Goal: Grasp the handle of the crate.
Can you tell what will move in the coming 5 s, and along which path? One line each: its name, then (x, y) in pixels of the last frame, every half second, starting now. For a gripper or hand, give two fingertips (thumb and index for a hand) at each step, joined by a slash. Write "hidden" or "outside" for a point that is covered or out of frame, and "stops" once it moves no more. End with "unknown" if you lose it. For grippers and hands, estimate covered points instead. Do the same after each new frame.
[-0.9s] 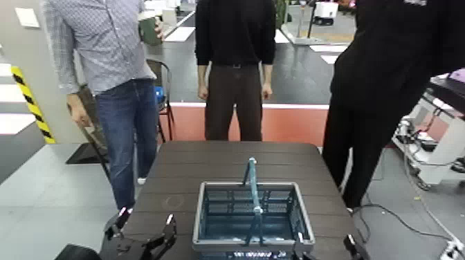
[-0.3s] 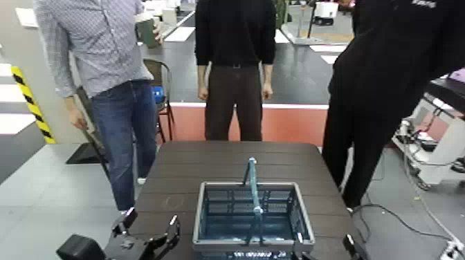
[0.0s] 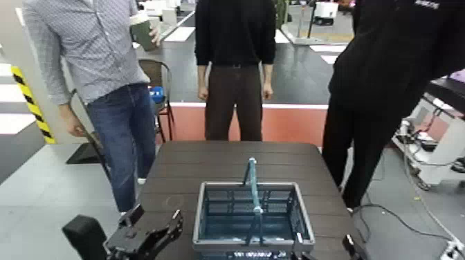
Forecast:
blue plastic crate with handle: (253, 219) (253, 219) (253, 219) (253, 219) (253, 219) (253, 219) (253, 219) (253, 219) (254, 219) (254, 215) (250, 210)
green cup with white lid: (143, 33) (132, 33) (136, 36) (149, 37) (161, 38) (164, 38) (161, 37) (145, 37) (134, 35) (133, 34) (152, 33)
hand of person in checked shirt on the left: (84, 131)/(81, 136) (68, 156)/(66, 163) (65, 161)/(63, 168) (77, 149)/(75, 156) (88, 140)/(86, 148) (90, 142)/(88, 149) (86, 129)/(83, 134) (59, 54)/(53, 52) (42, 9)/(36, 2) outside outside
hand of person in checked shirt on the right: (132, 28)/(150, 30) (118, 30)/(140, 32) (121, 33)/(145, 36) (135, 34)/(157, 38) (147, 35)/(169, 39) (150, 34)/(172, 38) (147, 33)/(169, 37) (131, 33)/(154, 37) (119, 33)/(142, 36) (118, 31)/(142, 34) (138, 30)/(161, 32)
robot's left gripper: (142, 211)/(179, 216) (162, 197)/(191, 197) (183, 201)/(205, 194) (205, 198)/(221, 185) (222, 193)/(233, 177) (230, 195)/(241, 177) (239, 190)/(249, 173) (250, 192)/(259, 173) (262, 192)/(269, 177) (269, 185)/(270, 182) (270, 185)/(270, 184)
robot's right gripper: (299, 243)/(347, 243) (298, 242)/(346, 242) (297, 242)/(345, 242) (296, 241)/(344, 241) (294, 241)/(341, 240) (290, 239)/(337, 238) stops

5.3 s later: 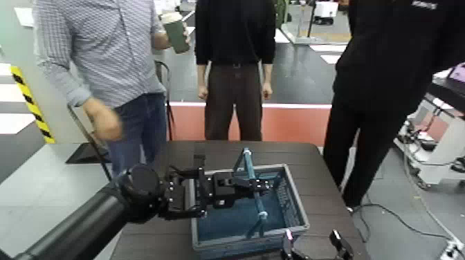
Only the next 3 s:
blue plastic crate with handle: (248, 209) (247, 221) (238, 232) (232, 243) (240, 250) (238, 253) (238, 253)
green cup with white lid: (175, 33) (174, 32) (166, 29) (152, 24) (148, 22) stops
hand of person in checked shirt on the left: (121, 126)/(117, 139) (94, 120)/(93, 134) (78, 116)/(78, 131) outside outside outside outside
hand of person in checked shirt on the right: (162, 30)/(183, 32) (161, 30)/(182, 31) (153, 26)/(174, 27) (139, 21)/(161, 21) stops
robot's left gripper: (267, 187)/(267, 186) (263, 193)/(263, 192) (259, 210)/(259, 209) (256, 226)/(257, 224) (266, 240)/(267, 239) stops

